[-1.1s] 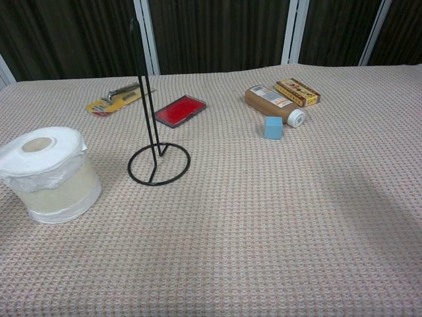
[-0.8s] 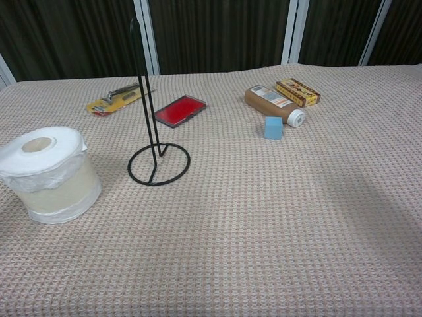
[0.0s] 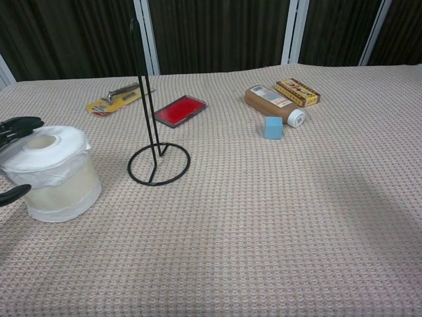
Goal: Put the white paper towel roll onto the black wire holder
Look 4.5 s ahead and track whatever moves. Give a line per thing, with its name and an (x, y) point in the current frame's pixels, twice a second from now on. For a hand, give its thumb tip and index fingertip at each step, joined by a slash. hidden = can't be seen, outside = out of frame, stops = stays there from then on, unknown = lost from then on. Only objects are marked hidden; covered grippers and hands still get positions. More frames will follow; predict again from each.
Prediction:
white paper towel roll: (51, 173) (51, 166) (46, 157) (15, 28) (53, 2) (105, 8) (129, 17) (137, 48) (142, 139) (146, 139)
black robot hand: (30, 187)/(43, 123) (45, 171)/(40, 116) (40, 156)/(41, 116) outside outside outside (109, 0)/(122, 0) (119, 1)/(128, 0) (105, 0)/(113, 0) outside

